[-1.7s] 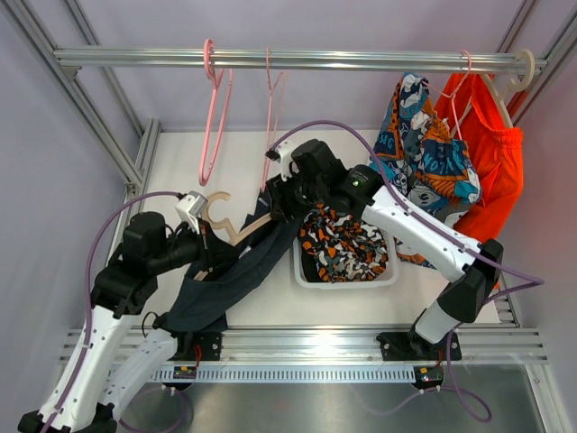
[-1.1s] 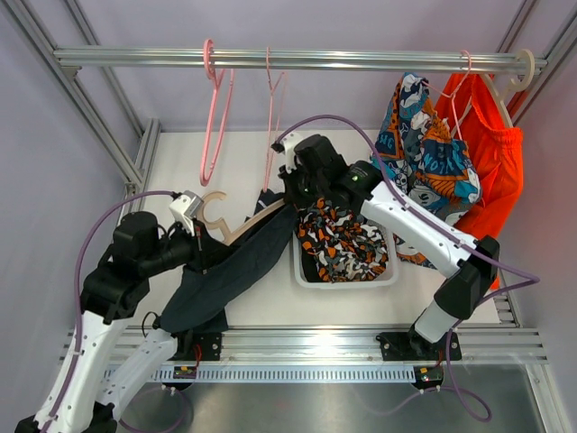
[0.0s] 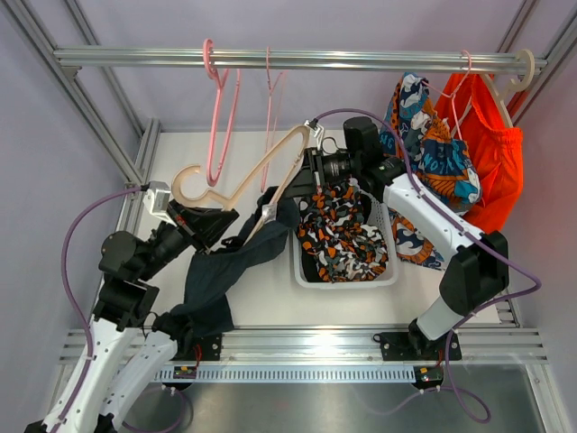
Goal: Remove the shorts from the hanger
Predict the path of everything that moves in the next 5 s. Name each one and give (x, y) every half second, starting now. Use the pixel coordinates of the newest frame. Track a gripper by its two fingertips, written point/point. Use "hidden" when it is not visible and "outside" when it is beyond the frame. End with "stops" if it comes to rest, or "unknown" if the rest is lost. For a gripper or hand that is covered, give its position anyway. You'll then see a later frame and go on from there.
dark gray shorts: (225, 268) (232, 264) (239, 261) (246, 267) (250, 270) stops
beige plastic hanger: (245, 197) (243, 186) (237, 174) (208, 154) (165, 160) (156, 185) (168, 134) (171, 109) (172, 113) (171, 111) (169, 109)
robot's left gripper: (236, 209)/(237, 210) (230, 199)/(231, 200) (227, 195)/(228, 196) (226, 160)/(227, 161) (134, 171)/(137, 171) (157, 183)/(159, 183) (170, 118)/(172, 117) (172, 94)/(174, 94) (175, 101)/(176, 101) (171, 100)/(173, 100) (169, 102)/(178, 100)
robot's right gripper: (281, 197)/(281, 197) (285, 175)/(285, 175) (288, 178)/(288, 178) (272, 220)/(272, 220) (284, 229)/(284, 229) (291, 241)/(293, 225) (307, 235)/(309, 218) stops

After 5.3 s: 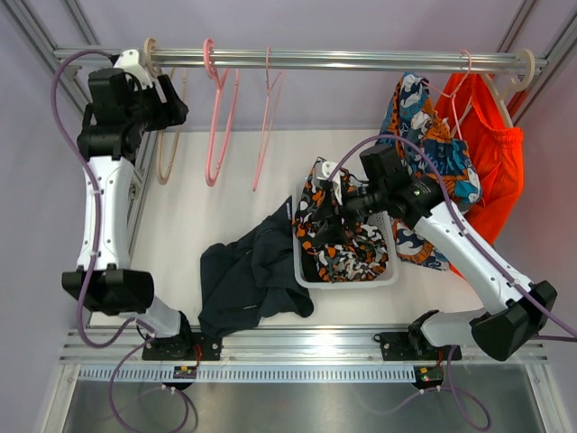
dark gray shorts: (252, 272) (252, 272) (252, 272) (247, 281) (268, 288) (323, 243) (357, 194) (346, 209) (340, 229) (345, 226) (346, 220)
robot's left gripper: (158, 112)/(184, 107) (125, 180)/(165, 174) (131, 239)/(167, 229) (126, 246)/(163, 236) (124, 240)/(162, 234) (122, 231)/(161, 228) (129, 221)/(168, 221) (134, 220)/(173, 222) (141, 219)/(179, 223) (154, 210)/(189, 217) (176, 208)/(205, 214)
robot's right gripper: (312, 241)/(312, 220) (281, 271)/(280, 243) (256, 280)/(272, 256) (256, 273)/(256, 273) (259, 292)/(259, 292) (332, 218)/(332, 218) (380, 164)/(380, 164) (365, 177)/(365, 177) (339, 231)/(339, 231) (341, 228)/(345, 226) (353, 199)/(369, 179)

